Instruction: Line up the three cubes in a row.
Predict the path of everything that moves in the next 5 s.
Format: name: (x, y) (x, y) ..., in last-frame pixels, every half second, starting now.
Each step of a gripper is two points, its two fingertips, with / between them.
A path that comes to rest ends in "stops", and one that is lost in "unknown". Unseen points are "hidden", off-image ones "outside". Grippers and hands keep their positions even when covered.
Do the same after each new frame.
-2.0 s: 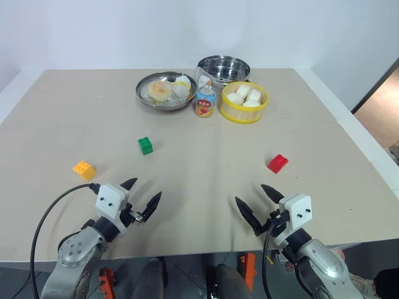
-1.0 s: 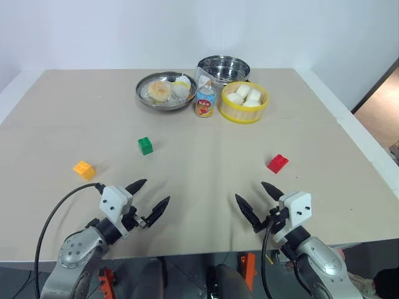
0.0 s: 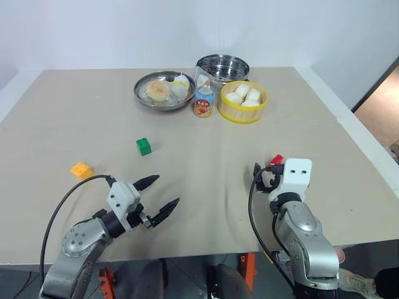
red cube: (277, 164) (276, 164) (278, 164) (257, 161) (236, 158) (217, 161) (206, 172) (195, 179) (192, 182) (192, 188) (194, 190)
left gripper: (160, 176)/(180, 197) (160, 176)/(180, 197) (159, 176)/(180, 197) (154, 178)/(174, 199) (149, 180)/(169, 201) (144, 182)/(165, 203) (146, 183)/(167, 204) (148, 184)/(168, 206) (149, 183)/(170, 205) (151, 185)/(171, 208) (154, 189)/(171, 214)
right gripper: (256, 163)/(285, 160) (261, 158)/(287, 158) (268, 157)/(286, 156) (246, 157)/(264, 153) (225, 157)/(241, 150) (206, 162)/(221, 153) (196, 177)/(206, 163) (186, 188)/(193, 169) (185, 192)/(189, 173) (186, 199)/(185, 181) (190, 201)/(186, 185)

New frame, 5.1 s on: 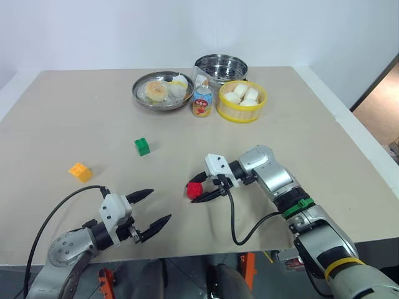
left gripper: (154, 190)/(171, 215) (155, 190)/(172, 216) (157, 190)/(175, 216) (156, 189)/(173, 215) (154, 188)/(171, 214) (147, 182)/(167, 204) (129, 171)/(153, 186) (111, 159)/(139, 168) (116, 154)/(142, 160) (122, 150)/(147, 156) (128, 147)/(151, 152)
right gripper: (191, 202)/(186, 186) (187, 201)/(182, 184) (191, 206)/(184, 183) (188, 196)/(182, 168) (180, 195)/(180, 163) (175, 189)/(182, 158) (178, 187)/(187, 157) (181, 186)/(192, 157) (183, 185)/(194, 157) (184, 183)/(197, 156) (184, 182)/(197, 155)

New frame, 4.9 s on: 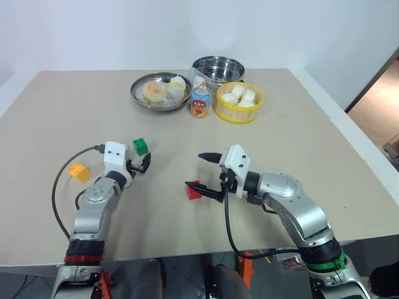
green cube: (140, 147) (140, 147) (141, 147) (142, 147) (143, 146) (147, 164) (153, 181) (156, 186) (159, 188) (161, 192) (161, 192)
left gripper: (127, 148)/(150, 153) (131, 143)/(153, 147) (135, 140)/(153, 143) (135, 143)/(153, 148) (136, 142)/(152, 147) (144, 158)/(157, 168) (152, 174)/(163, 186) (155, 178)/(166, 190) (157, 181)/(169, 193) (160, 185)/(172, 197) (159, 184)/(173, 198)
right gripper: (185, 182)/(198, 155) (183, 180)/(197, 154) (184, 181)/(197, 155) (185, 183)/(199, 157) (187, 184)/(200, 158) (189, 187)/(201, 161) (189, 191)/(201, 163) (189, 194)/(200, 164) (188, 196)/(199, 166) (187, 199)/(196, 169) (187, 200)/(195, 169)

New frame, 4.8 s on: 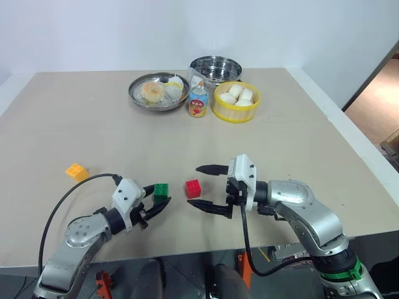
yellow cube: (77, 173) (77, 173) (77, 173) (77, 173) (77, 173) (77, 173) (77, 173) (79, 173) (121, 191) (128, 195) (128, 194)
left gripper: (159, 185)/(171, 197) (158, 183)/(175, 200) (151, 182)/(170, 202) (112, 171)/(138, 185) (72, 163)/(104, 167) (65, 165)/(96, 167) (64, 167)/(93, 169) (75, 169)/(93, 171) (118, 186)/(133, 196) (129, 189)/(140, 201) (132, 188)/(139, 202)

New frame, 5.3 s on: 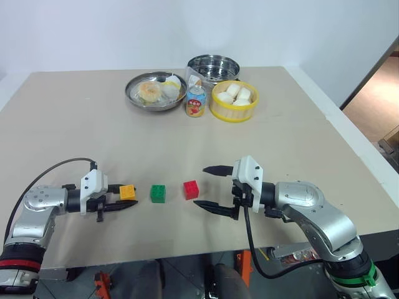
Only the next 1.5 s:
left gripper: (133, 188)/(138, 202) (135, 188)/(138, 204) (124, 178)/(130, 204) (111, 148)/(131, 166)
right gripper: (193, 201)/(203, 170) (195, 201)/(204, 170) (195, 192)/(205, 162) (196, 165)/(209, 141)

